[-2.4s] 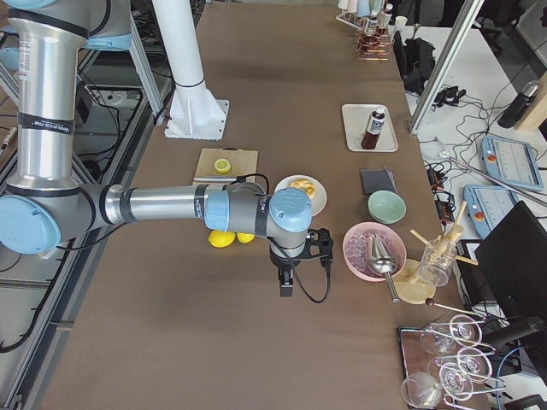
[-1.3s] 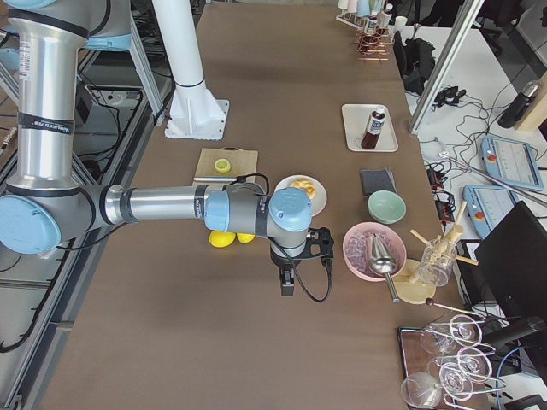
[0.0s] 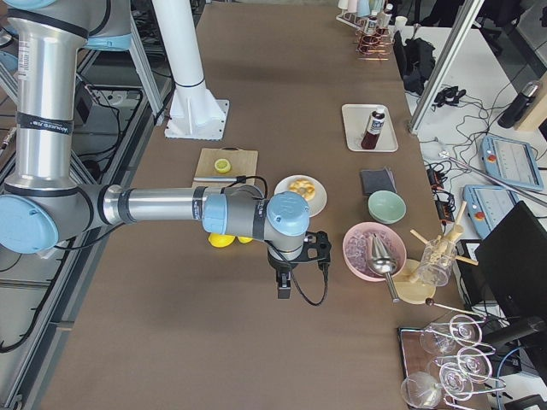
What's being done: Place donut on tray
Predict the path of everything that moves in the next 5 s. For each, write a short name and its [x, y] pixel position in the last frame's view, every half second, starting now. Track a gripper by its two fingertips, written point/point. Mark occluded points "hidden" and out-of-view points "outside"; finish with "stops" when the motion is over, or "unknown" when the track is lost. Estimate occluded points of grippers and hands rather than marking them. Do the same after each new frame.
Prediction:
robot's right gripper: [281, 260]/[282, 291] [281, 260]/[283, 291] [282, 259]/[283, 291] [284, 258]/[287, 289] [285, 254]/[289, 284] [284, 250]/[291, 279] [287, 240]/[291, 267] [293, 222]/[295, 247] [298, 213]/[299, 236] [310, 203]/[310, 224] [309, 206]/[309, 224]

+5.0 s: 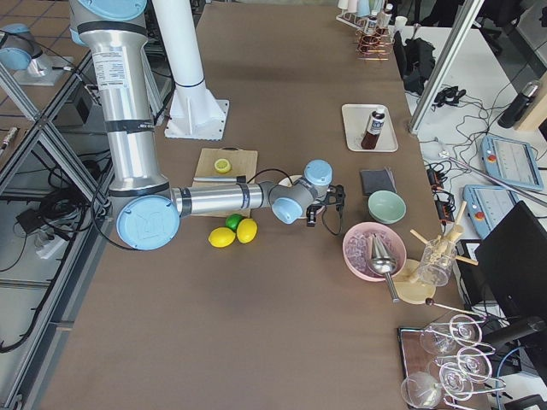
white plate: [301, 196] [304, 191] [307, 185] [309, 173] [307, 148] [306, 126] [308, 109] [306, 98] [300, 92] [294, 87] [293, 86]
golden twisted donut: [302, 190] hidden hidden hidden hidden [309, 121] [310, 105] [307, 93] [300, 88] [294, 83] [293, 82]
robot's left gripper: outside outside outside outside [301, 4]/[299, 8] [302, 36]/[302, 38] [291, 61]/[293, 64] [286, 68]/[289, 71] [286, 70]/[289, 72] stops
robot's right gripper: [309, 206]/[309, 224] [308, 213]/[308, 220] [309, 212]/[309, 214] [311, 191]/[311, 192] [303, 160]/[303, 161] [298, 140]/[298, 141] [300, 121]/[300, 122] [296, 111]/[296, 112] [289, 107]/[288, 108] [283, 102]/[283, 103] [282, 101]/[281, 102]

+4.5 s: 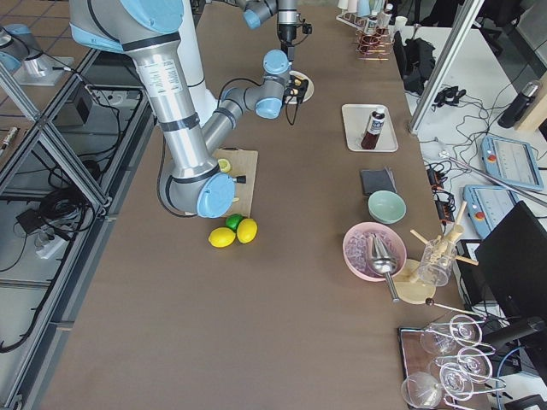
white plate: [294, 87] [293, 86] [292, 85] [291, 85] [292, 85] [310, 91] [328, 97] [346, 104] [362, 111] [365, 114] [366, 116]
golden twisted donut: [294, 83] [293, 82] [292, 81] [291, 80] [293, 81] [315, 89] [338, 97] [360, 105] [376, 111] [379, 114] [379, 116]
robot's left gripper: [287, 72]/[290, 74] [286, 73]/[289, 75] [286, 75]/[288, 76] [287, 75]/[287, 75] [285, 76]/[285, 76] [287, 77]/[287, 78] [307, 81]/[307, 82] [339, 94]/[340, 95] [354, 101]/[354, 101] [359, 105]/[359, 105] [359, 107]/[359, 107]
robot's right gripper: [284, 103]/[283, 104] [282, 101]/[281, 102] [281, 99]/[281, 100] [281, 99]/[281, 100] [282, 95]/[280, 101] [287, 92]/[280, 111] [294, 112]/[287, 132] [294, 144]/[290, 165] [292, 177]/[291, 202] [284, 203]/[284, 230] [279, 223]/[280, 251]

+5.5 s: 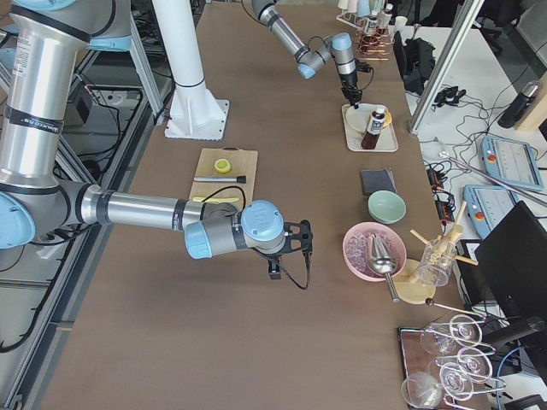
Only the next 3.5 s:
robot's left gripper: [356, 109]/[358, 110] [354, 106]/[360, 109] [346, 84]/[352, 89] [337, 49]/[337, 56] [323, 13]/[317, 22] outside/[302, 2] outside outside
robot's right gripper: [276, 240]/[278, 269] [277, 246]/[278, 276] [288, 246]/[289, 276] [295, 247]/[296, 277] stops

